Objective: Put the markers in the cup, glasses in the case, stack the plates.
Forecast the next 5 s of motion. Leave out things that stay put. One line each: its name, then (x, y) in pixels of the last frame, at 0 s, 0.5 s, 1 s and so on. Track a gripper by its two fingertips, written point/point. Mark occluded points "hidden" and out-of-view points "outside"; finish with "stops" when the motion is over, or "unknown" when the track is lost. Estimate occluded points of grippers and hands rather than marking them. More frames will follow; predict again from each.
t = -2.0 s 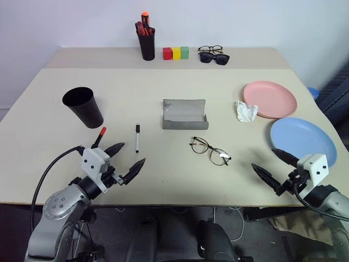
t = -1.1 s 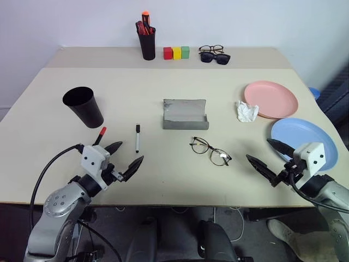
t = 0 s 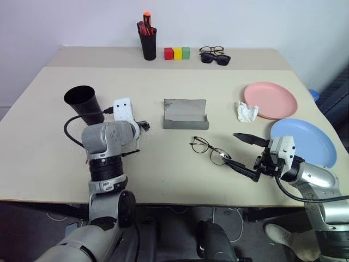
white marker with black cap: (137, 138) (137, 138) hidden (76, 57) (66, 65) hidden hidden (80, 110) (80, 110) hidden hidden
red and black marker: (96, 145) (96, 145) hidden (96, 145) (96, 145) hidden hidden (91, 146) (125, 141) (89, 56) (72, 71)
left gripper: (124, 126)/(143, 126) (133, 134)/(139, 134) (123, 65)/(129, 65) (71, 46)/(77, 46) (62, 57)/(76, 57) (71, 78)/(93, 78) (80, 108)/(95, 109) (89, 138)/(97, 140) (130, 130)/(134, 133) (84, 47)/(90, 47) (65, 62)/(74, 62)
right gripper: (221, 158)/(233, 134) (216, 158)/(227, 131) (209, 148)/(219, 122) (203, 144)/(212, 118) (200, 143)/(209, 117) (198, 142)/(208, 116) (199, 143)/(209, 117) (199, 144)/(209, 117) (204, 144)/(215, 118) (196, 133)/(207, 106) (193, 132)/(204, 105)

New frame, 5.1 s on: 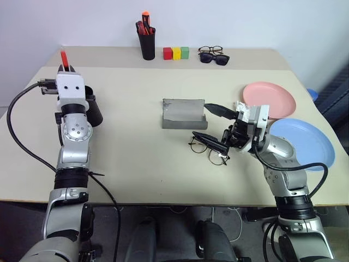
red and black marker: (69, 74) hidden (83, 98) stops
grey glasses case: (185, 115) (186, 114) (187, 114) (186, 109) (172, 129) (161, 143) (169, 149) (181, 136) (183, 134) (181, 135) (180, 140)
round thin-framed glasses: (210, 151) (210, 151) (210, 151) (210, 151) (209, 153) (208, 156) (213, 154) (223, 151) (225, 151) stops
left gripper: (61, 65)/(71, 65) (100, 79)/(119, 84) (172, 111)/(177, 124) (178, 118)/(181, 122) (158, 139)/(160, 143) (144, 154)/(146, 159) (153, 161)/(155, 166) (170, 148)/(172, 152) (170, 145)/(172, 149) (165, 147)/(166, 151) (165, 152)/(167, 156)
right gripper: (192, 132)/(203, 105) (202, 133)/(214, 108) (220, 139)/(239, 116) (226, 139)/(249, 118) (224, 138)/(246, 117) (222, 140)/(244, 119) (228, 150)/(249, 129) (242, 172)/(262, 151) (256, 188)/(278, 168) (252, 186)/(274, 165) (255, 192)/(275, 172)

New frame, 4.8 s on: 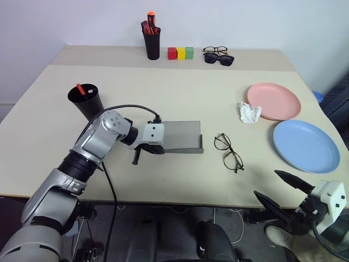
red and black marker: (83, 98) (83, 98) (83, 98) (83, 98) (83, 98) (80, 100) (78, 101) (73, 104) stops
grey glasses case: (178, 137) (182, 144) (182, 145) (182, 145) (182, 145) (179, 146) (177, 146) (174, 146) stops
round thin-framed glasses: (227, 152) (227, 152) (227, 152) (227, 152) (227, 152) (225, 152) (228, 151) (219, 133) (174, 121) (177, 137) (173, 146)
blue plate: (303, 144) (303, 144) (303, 144) (303, 144) (303, 144) (300, 143) (299, 142) (295, 140) stops
pink plate: (270, 100) (270, 100) (270, 100) (270, 100) (270, 100) (268, 99) (267, 99) (262, 97) stops
crumpled white tissue: (247, 111) (247, 111) (247, 111) (247, 111) (247, 111) (244, 111) (243, 110) (238, 109) stops
left gripper: (163, 149)/(165, 153) (167, 155)/(169, 160) (172, 149)/(172, 167) (159, 147)/(160, 167) (152, 149)/(155, 170) (149, 154)/(152, 176) (145, 154)/(149, 177) (146, 148)/(152, 171) (138, 159)/(141, 183) (135, 158)/(139, 182) (132, 154)/(137, 178)
right gripper: (254, 191)/(274, 171) (256, 194)/(277, 174) (255, 190)/(275, 172) (242, 155)/(263, 143) (230, 148)/(251, 142) (222, 149)/(237, 146) (225, 149)/(228, 146) (219, 131)/(221, 128) (174, 118)/(177, 115) (177, 134)/(179, 132) (177, 150)/(184, 140)

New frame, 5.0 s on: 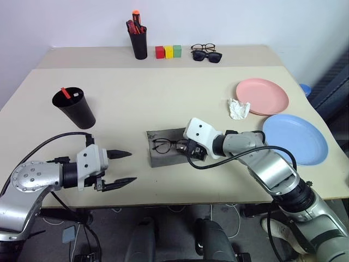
red and black marker: (73, 104) (83, 98) (80, 100) (78, 101) (78, 101) (78, 101) (78, 101) (73, 104) stops
grey glasses case: (174, 146) (182, 147) (181, 152) (181, 157) (181, 157) (181, 157) (181, 157) (176, 157) stops
round thin-framed glasses: (173, 146) (181, 146) hidden hidden hidden hidden hidden hidden hidden hidden hidden
blue plate: (295, 140) (305, 146) (302, 144) (299, 142) (299, 142) (300, 142) (309, 141) (285, 90) (266, 94) (264, 93) (268, 100)
pink plate: (262, 97) (273, 101) (270, 100) (267, 99) (267, 99) (267, 99) (267, 99) (262, 97) (262, 95) (260, 90) (255, 92)
crumpled white tissue: (238, 109) (249, 112) (246, 111) (243, 111) (243, 111) (243, 111) (243, 111) (238, 110) (237, 110) (233, 110) (233, 110)
left gripper: (132, 154)/(137, 178) (143, 106)/(150, 115) (159, 128)/(163, 134) (176, 150)/(177, 154) (201, 130)/(202, 141) (216, 123)/(220, 149) (215, 121)/(220, 146) (214, 118)/(227, 141) (196, 115)/(212, 135) (191, 115)/(207, 133) (187, 114)/(204, 132)
right gripper: (177, 150)/(184, 140) (213, 148)/(230, 127) (227, 160)/(246, 140) (242, 172)/(263, 152) (261, 153)/(285, 144) (262, 145)/(278, 140) (278, 140)/(282, 136) (258, 96)/(262, 92) (237, 100)/(244, 96) (227, 115)/(243, 108) (226, 112)/(242, 105)

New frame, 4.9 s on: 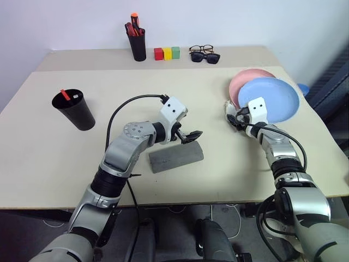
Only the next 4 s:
blue plate: (269, 100) (266, 100) (260, 95) (256, 92) stops
crumpled white tissue: (233, 110) (233, 110) (233, 110) (234, 110) (235, 109) (237, 99) (246, 97) (254, 95) (260, 94)
left gripper: (186, 114)/(203, 132) (189, 114)/(206, 132) (192, 115)/(208, 133) (192, 118)/(207, 136) (190, 121)/(204, 141) (189, 122)/(203, 142) (172, 120)/(188, 139) (156, 118)/(173, 135) (139, 120)/(158, 136)
right gripper: (227, 115)/(243, 108) (221, 100)/(238, 91) (223, 111)/(239, 103) (226, 118)/(240, 111) (230, 115)/(241, 110) (235, 107)/(241, 104) (243, 116)/(252, 109) (251, 124)/(263, 115) (262, 134)/(277, 122)

